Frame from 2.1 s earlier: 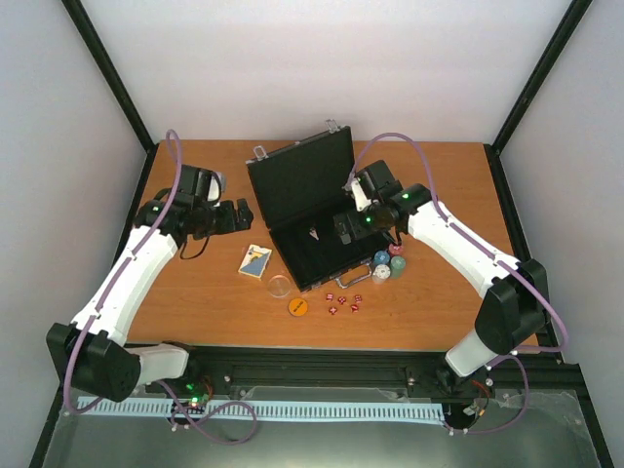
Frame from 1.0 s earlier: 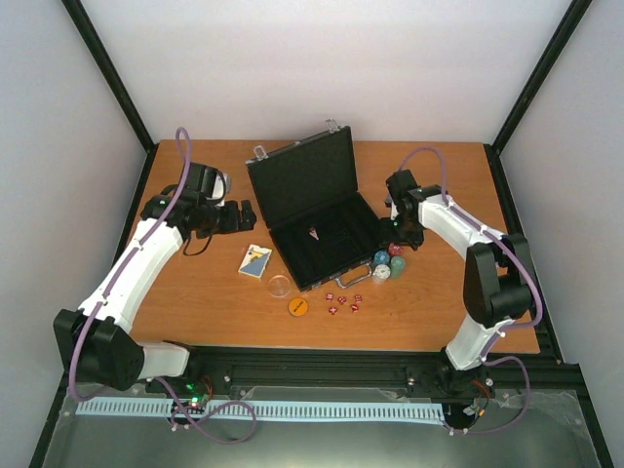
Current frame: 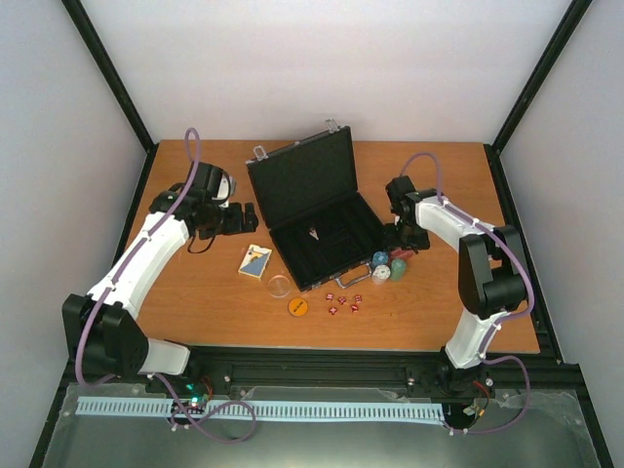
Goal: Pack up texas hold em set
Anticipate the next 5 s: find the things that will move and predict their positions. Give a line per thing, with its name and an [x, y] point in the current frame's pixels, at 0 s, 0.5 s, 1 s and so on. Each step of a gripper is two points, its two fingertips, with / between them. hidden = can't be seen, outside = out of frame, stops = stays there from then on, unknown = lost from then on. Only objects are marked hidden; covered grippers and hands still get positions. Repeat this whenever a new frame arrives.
red chip stack: [402, 254] [402, 254] hidden [399, 218] [371, 197] [350, 194] [355, 204] [357, 210] [357, 210] [357, 210] hidden
robot's left gripper: [224, 228]/[258, 222] [226, 229]/[260, 224] [226, 229]/[260, 224] [228, 228]/[261, 224] [227, 226]/[261, 221] [222, 235]/[256, 231] stops
robot's right gripper: [389, 249]/[414, 248] [387, 256]/[419, 253] [391, 259]/[412, 257] [393, 223]/[416, 222] [363, 191]/[379, 205] [345, 187]/[356, 205] [349, 191]/[362, 214] [352, 193]/[368, 219] [371, 215]/[402, 222] [360, 258]/[383, 251] [367, 267]/[387, 259]

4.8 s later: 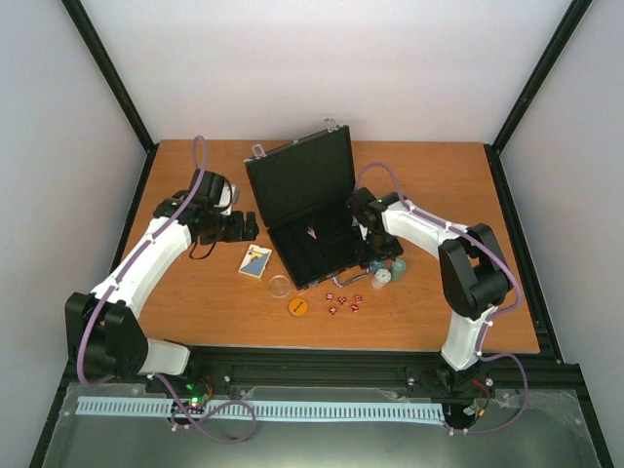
blue chip stack: [375, 264] [375, 259] hidden hidden hidden hidden [375, 235] stops
green chip stack: [397, 269] [397, 269] [397, 269] [397, 269] [397, 269] [397, 269] [397, 269] [397, 270] [396, 271] [391, 258] [367, 225]
robot's right gripper: [364, 266]/[387, 258] [372, 264]/[384, 259] [366, 229]/[380, 225] [373, 224]/[385, 223] [371, 216]/[383, 216] [363, 227]/[383, 226] [366, 226]/[393, 226] [386, 264]/[414, 264] [389, 275]/[412, 274] [390, 261]/[404, 261] [360, 222]/[371, 223]

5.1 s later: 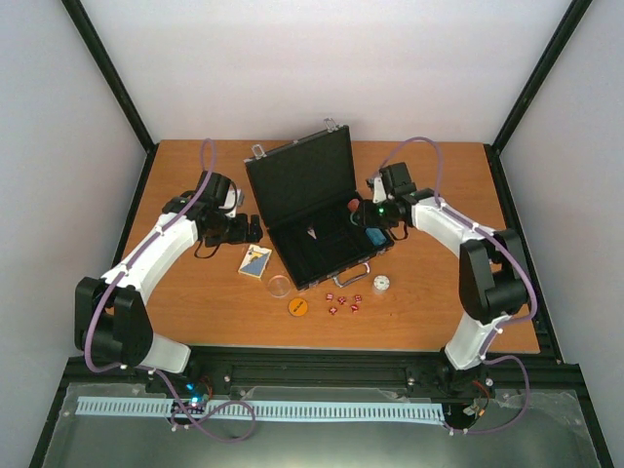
green chip stack: [360, 216] [350, 209] [348, 216] [349, 219] [349, 219] [349, 219] [349, 219] [349, 219] [349, 219] [349, 219] [346, 213]
white chip stack: [380, 286] [380, 286] [380, 286] [380, 286] [380, 286] [381, 286] [376, 264] [370, 241] hidden hidden hidden
robot's right gripper: [354, 218]/[366, 219] [341, 212]/[352, 212] [334, 216]/[354, 215] [336, 213]/[364, 212] [358, 264]/[387, 257] [370, 284]/[393, 278] [374, 281]/[386, 278] [362, 239]/[374, 236] [358, 228]/[370, 225] [355, 233]/[366, 230] [352, 227]/[364, 224]

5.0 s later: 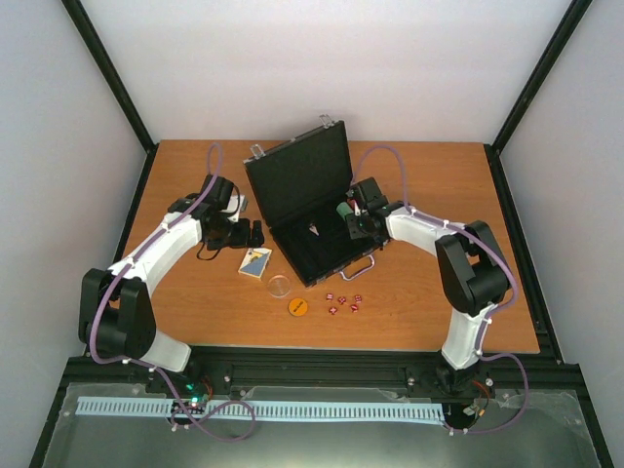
deck of cards: [254, 262] [254, 262] [254, 262] [254, 262] [254, 262] [254, 262] [254, 262] [254, 262] [254, 263] [249, 262] [277, 235]
robot's left gripper: [232, 242]/[264, 241] [231, 242]/[264, 241] [230, 242]/[263, 241] [227, 249]/[261, 247] [239, 256]/[266, 257] [233, 251]/[265, 258] [239, 248]/[271, 257] [247, 245]/[274, 257] [250, 252]/[272, 262] [245, 251]/[265, 259] [273, 218]/[293, 228]
robot's right gripper: [351, 226]/[364, 223] [350, 229]/[376, 223] [344, 224]/[377, 217] [341, 248]/[372, 237] [336, 228]/[369, 218] [338, 233]/[371, 223] [341, 232]/[375, 224] [339, 236]/[373, 227] [340, 238]/[373, 229] [341, 243]/[374, 234] [358, 233]/[393, 227]

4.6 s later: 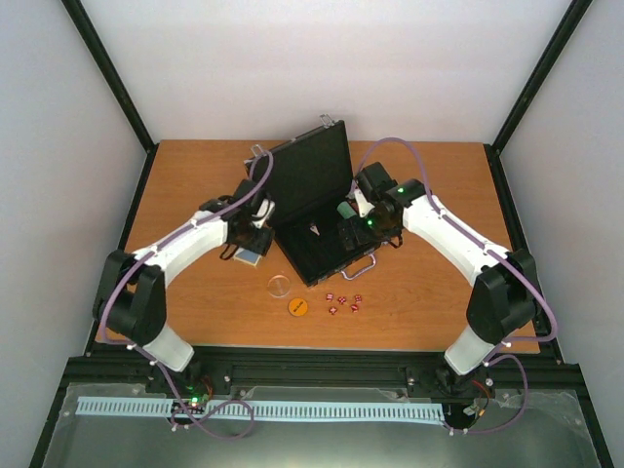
deck of cards: [251, 252] [284, 231] [314, 213] [319, 217] [321, 219] stops
robot's left gripper: [247, 238]/[268, 245] [287, 218]/[305, 230] [318, 198]/[333, 213] [323, 204]/[337, 221] [320, 198]/[340, 221] [302, 197]/[328, 215] [280, 216]/[310, 223] [280, 214]/[311, 225] [279, 214]/[309, 226] [274, 202]/[306, 214] [239, 239]/[273, 248]
robot's right gripper: [342, 242]/[375, 234] [365, 228]/[401, 223] [377, 219]/[413, 217] [384, 216]/[420, 214] [384, 223]/[419, 222] [375, 223]/[409, 222] [368, 225]/[399, 224] [368, 225]/[399, 224] [368, 225]/[399, 224] [355, 245]/[386, 238] [338, 278]/[366, 263]

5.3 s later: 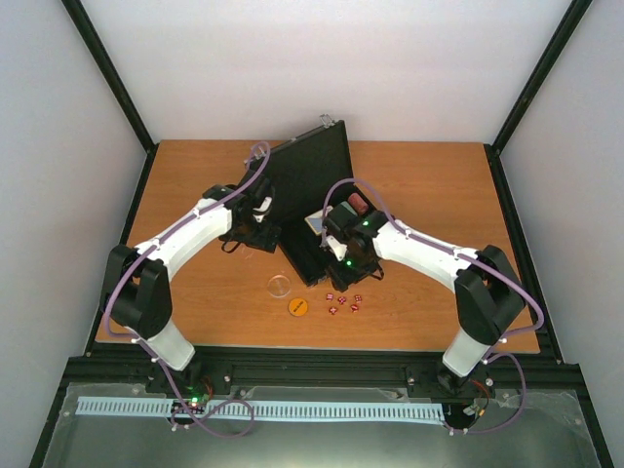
robot's right gripper: [335, 288]/[353, 277] [335, 300]/[349, 290] [337, 300]/[348, 292] [339, 300]/[347, 295] [335, 289]/[341, 286] [328, 279]/[341, 269] [336, 299]/[351, 289] [340, 303]/[351, 296] [338, 288]/[341, 286] [326, 246]/[329, 244] [326, 240]/[330, 238]

